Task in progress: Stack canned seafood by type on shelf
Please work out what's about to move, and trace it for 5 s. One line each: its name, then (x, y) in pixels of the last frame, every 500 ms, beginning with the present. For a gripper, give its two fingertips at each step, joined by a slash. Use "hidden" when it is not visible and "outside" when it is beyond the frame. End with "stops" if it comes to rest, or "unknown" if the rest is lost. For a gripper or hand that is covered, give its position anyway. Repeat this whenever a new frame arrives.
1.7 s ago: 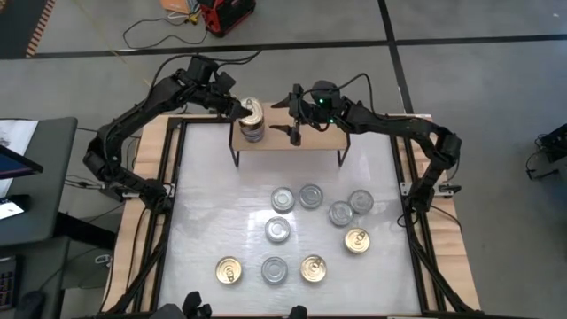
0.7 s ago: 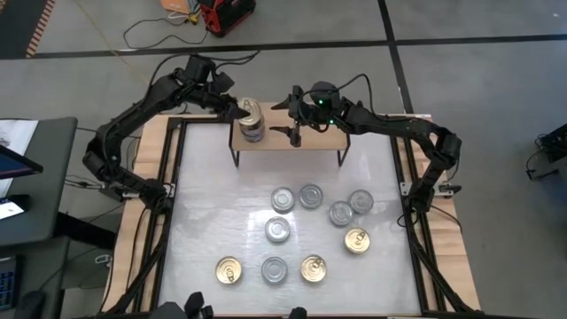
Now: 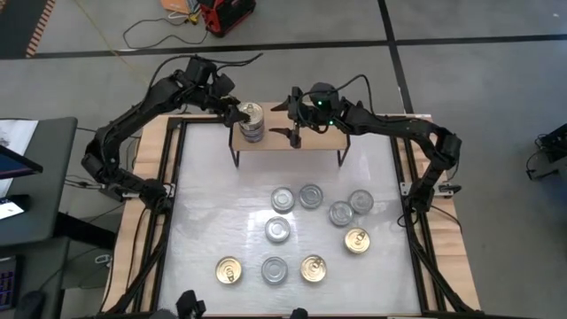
gold-lidded seafood can: (229, 270) (229, 270) (229, 270) (229, 270) (229, 270) (230, 266) (237, 246) (241, 236) stops
robot's left gripper: (240, 105)/(249, 118) (235, 105)/(241, 128) (253, 132)/(259, 158) (253, 194)/(252, 219) (233, 240)/(229, 265) (233, 245)/(230, 269) (238, 215)/(238, 237) (236, 214)/(241, 234) (239, 222)/(242, 229) (236, 224)/(239, 229) (237, 223)/(238, 224)
robot's right gripper: (269, 130)/(271, 110) (279, 133)/(280, 112) (291, 163)/(294, 141) (285, 205)/(288, 183) (287, 222)/(293, 201) (288, 231)/(295, 209) (288, 231)/(295, 209) (287, 226)/(293, 204) (289, 235)/(293, 211) (289, 236)/(293, 212) (288, 249)/(288, 225)

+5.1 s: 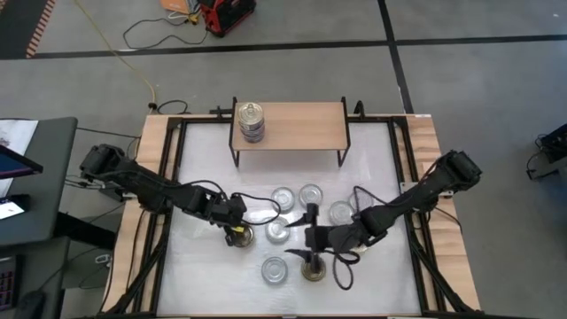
gold-lidded seafood can: (242, 235) (243, 228) (244, 222) (245, 218) (246, 217) (247, 216) (247, 215) (246, 215) (248, 215) (255, 198) (264, 168)
robot's left gripper: (238, 223)/(238, 223) (237, 218)/(237, 218) (239, 205)/(241, 208) (250, 214)/(254, 233) (238, 204)/(252, 219) (238, 203)/(254, 214) (238, 207)/(254, 216) (237, 211)/(250, 221) (240, 216)/(247, 224) (252, 180)/(255, 190) (246, 138)/(245, 146)
robot's right gripper: (286, 250)/(285, 227) (271, 254)/(269, 232) (283, 241)/(284, 219) (288, 225)/(289, 203) (302, 198)/(306, 177) (317, 208)/(319, 186) (320, 223)/(319, 201) (319, 223)/(318, 201) (319, 222)/(319, 200) (318, 217)/(320, 195) (314, 203)/(318, 181)

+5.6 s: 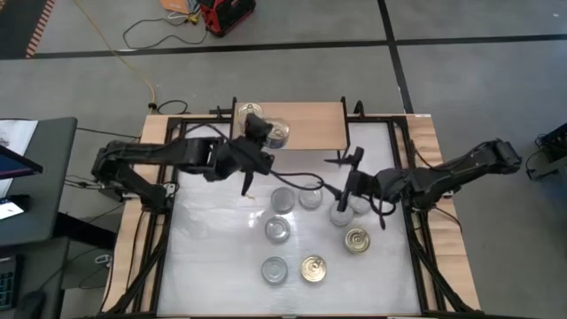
gold-lidded seafood can: (276, 133) (279, 121) (257, 111) (247, 108) (247, 112) stops
robot's left gripper: (270, 125)/(268, 134) (273, 113)/(270, 122) (252, 103)/(251, 114) (243, 101)/(243, 111) (243, 105)/(242, 115) (242, 103)/(241, 114) (241, 106)/(239, 118) (248, 110)/(245, 122) stops
robot's right gripper: (317, 181)/(324, 160) (326, 167)/(335, 147) (325, 161)/(335, 140) (325, 147)/(336, 127) (324, 145)/(335, 125) (313, 149)/(322, 129) (305, 151)/(314, 131) stops

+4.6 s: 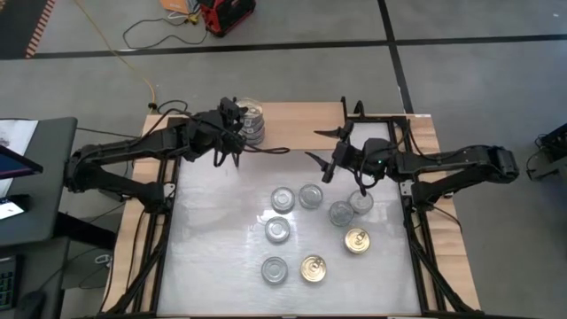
robot's left gripper: (247, 109)/(244, 122) (245, 109)/(242, 121) (242, 110)/(238, 122) (244, 111)/(239, 124) (241, 110)/(236, 123) (240, 109)/(236, 122) (240, 109)/(236, 122) (242, 110)/(239, 124) (264, 143)/(260, 158) (273, 206)/(270, 222) (271, 235)/(265, 248)
robot's right gripper: (305, 152)/(314, 131) (305, 152)/(314, 131) (305, 152)/(314, 131) (305, 151)/(314, 131) (305, 151)/(314, 131) (305, 151)/(314, 131) (304, 150)/(312, 129) (294, 146)/(301, 126) (319, 150)/(327, 130) (311, 198)/(314, 178) (319, 223)/(323, 202)

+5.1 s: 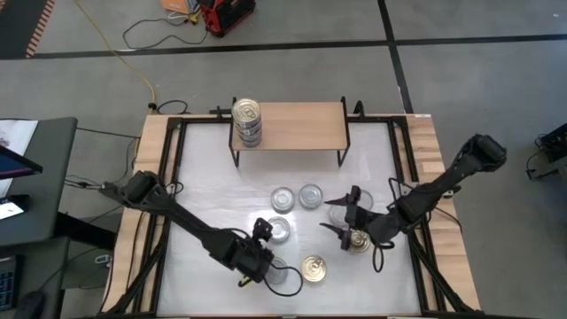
silver seafood can: (277, 229) (277, 229) (270, 233) (261, 241) (263, 241) (267, 242) (270, 243) (278, 237) (286, 230) (291, 226) (293, 225)
robot's left gripper: (271, 235)/(265, 247) (271, 234)/(269, 238) (258, 239)/(258, 239) (255, 243)/(255, 243) (271, 239)/(269, 246) (273, 231)/(265, 247) (272, 227)/(270, 233) (272, 215)/(271, 219) (276, 223)/(272, 234) (282, 227)/(277, 231) (280, 230)/(280, 230)
robot's right gripper: (320, 223)/(325, 202) (322, 228)/(326, 207) (322, 227)/(327, 206) (321, 226)/(326, 205) (321, 226)/(326, 205) (321, 226)/(326, 205) (329, 226)/(333, 204) (335, 222)/(340, 202) (334, 220)/(340, 200) (334, 219)/(340, 200) (318, 225)/(324, 207)

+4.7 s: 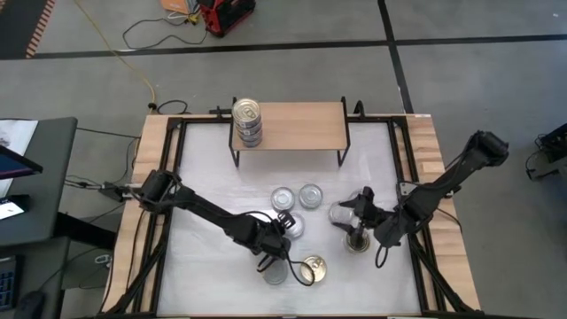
silver seafood can: (292, 225) (293, 224) (294, 223) (296, 222) (301, 222) (302, 222) (302, 222) (307, 217) (307, 209) stops
robot's left gripper: (280, 229)/(280, 230) (280, 230)/(280, 230) (280, 230)/(280, 230) (284, 222)/(284, 222) (286, 224)/(284, 227) (289, 220)/(284, 227) (289, 221)/(284, 228) (292, 222)/(287, 229) (299, 216)/(296, 224) (296, 220)/(294, 228) (283, 222)/(281, 232)
robot's right gripper: (333, 223)/(338, 204) (309, 222)/(316, 205) (302, 220)/(308, 203) (306, 222)/(313, 206) (308, 219)/(315, 202) (312, 215)/(320, 199) (314, 215)/(323, 199) (317, 217)/(326, 201) (317, 218)/(326, 203) (312, 222)/(318, 204) (306, 220)/(309, 201)

